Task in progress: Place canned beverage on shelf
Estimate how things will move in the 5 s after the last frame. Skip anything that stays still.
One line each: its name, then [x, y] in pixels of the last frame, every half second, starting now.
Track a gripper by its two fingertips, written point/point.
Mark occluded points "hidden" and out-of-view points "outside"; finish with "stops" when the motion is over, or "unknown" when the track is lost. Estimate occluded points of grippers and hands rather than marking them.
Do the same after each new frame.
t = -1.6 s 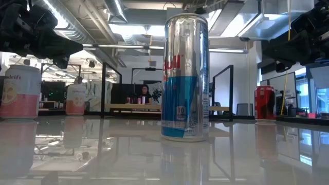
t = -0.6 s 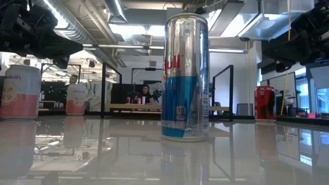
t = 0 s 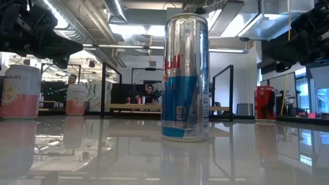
robot's left gripper: [83, 48]/[83, 48] [85, 49]/[85, 49] [84, 8]/[84, 8] [107, 3]/[107, 3] [136, 17]/[136, 17] [154, 34]/[159, 28] [164, 29]/[169, 21] [168, 36]/[175, 26] [171, 41]/[179, 32] [175, 59]/[183, 51] [173, 64]/[180, 56]
robot's right gripper: [264, 53]/[264, 53] [264, 52]/[264, 52] [258, 31]/[258, 31] [259, 21]/[259, 21] [254, 25]/[254, 25] [243, 21]/[243, 21] [234, 14]/[234, 14] stops

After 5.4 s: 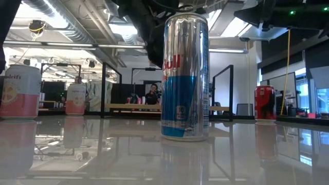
white Celsius Peach Vibe can: hidden hidden [169, 90] [154, 65] [145, 71] [135, 77] [135, 79] [134, 84] stops
robot's left gripper: [174, 75]/[180, 68] [174, 74]/[178, 69] [172, 69]/[176, 65] [154, 49]/[157, 45] [140, 49]/[144, 47] [133, 66]/[139, 65] [136, 67]/[141, 66] [135, 72]/[141, 71] [135, 72]/[140, 71] stops

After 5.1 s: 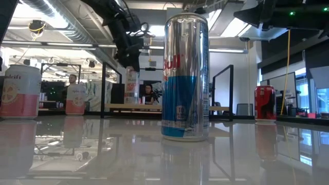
robot's left gripper: [132, 73]/[139, 72] [132, 68]/[138, 69] [144, 51]/[147, 48] [171, 55]/[166, 45] [180, 54]/[178, 50] [183, 49]/[178, 40] [177, 47]/[170, 35] [173, 37]/[164, 21] stops
robot's right gripper: [233, 15]/[233, 15] [233, 15]/[233, 15] [233, 16]/[233, 16] [231, 19]/[231, 19] [221, 31]/[223, 33] [275, 26]/[277, 35] outside/[325, 16] outside outside outside outside

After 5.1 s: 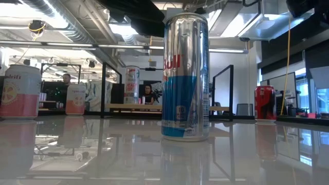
white Celsius Peach Vibe can: hidden hidden hidden hidden hidden [282, 67] [228, 72] [211, 85] [206, 87] [208, 89] [211, 89]
robot's left gripper: [173, 36]/[164, 21] [173, 37]/[164, 21] [173, 37]/[164, 21] [173, 36]/[165, 20] [174, 35]/[165, 18] [151, 26]/[138, 7] [122, 56]/[105, 43] [100, 84]/[81, 73] [102, 83]/[83, 72] [102, 82]/[83, 72] [109, 77]/[91, 66]
robot's right gripper: outside outside outside outside outside [291, 30]/[279, 39] [231, 47]/[219, 51] [219, 57]/[208, 62] [211, 58]/[200, 63] [204, 57]/[195, 62] [220, 5]/[211, 16]

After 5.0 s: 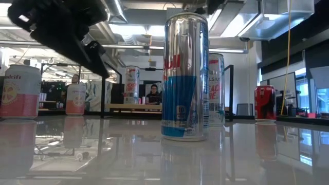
white Celsius Peach Vibe can: [211, 89] [211, 89] [211, 89] [211, 89] [211, 89] [212, 89] [210, 89] [211, 89] [212, 89] [213, 89] [205, 82]
robot's left gripper: [109, 77]/[91, 66] [143, 57]/[138, 41] [178, 41]/[183, 19] [192, 44]/[200, 24] [214, 57]/[223, 40] [215, 63]/[225, 51] [214, 56]/[225, 46] [213, 66]/[220, 55] [213, 68]/[219, 58] [213, 68]/[217, 61] [207, 65]/[213, 59]
robot's right gripper: [220, 5]/[211, 16] [241, 16]/[231, 24] [246, 35]/[242, 41] [231, 32]/[231, 39] [229, 38]/[229, 42] [228, 41]/[228, 45] stops

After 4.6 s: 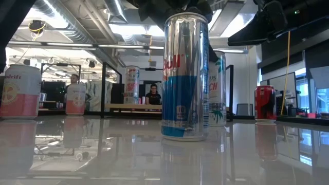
white Celsius Peach Vibe can: [213, 89] [203, 81] [168, 76] [133, 71] [133, 75] [133, 78] [133, 81] stops
robot's left gripper: [214, 67]/[217, 60] [202, 59]/[209, 53] [159, 33]/[165, 30] [136, 55]/[143, 55] [133, 67]/[141, 66] [133, 68]/[141, 67] [132, 68]/[140, 68] [129, 69]/[139, 69] [134, 56]/[144, 54] [153, 43]/[160, 38] [164, 17]/outside
robot's right gripper: [228, 41]/[228, 45] [228, 41]/[228, 45] [228, 41]/[228, 45] [228, 41]/[228, 45] [227, 43]/[227, 46] [225, 44]/[225, 47] [225, 44]/[225, 47] [225, 44]/[225, 47] [224, 44]/[225, 47] [224, 44]/[225, 47] [222, 36]/[223, 41]

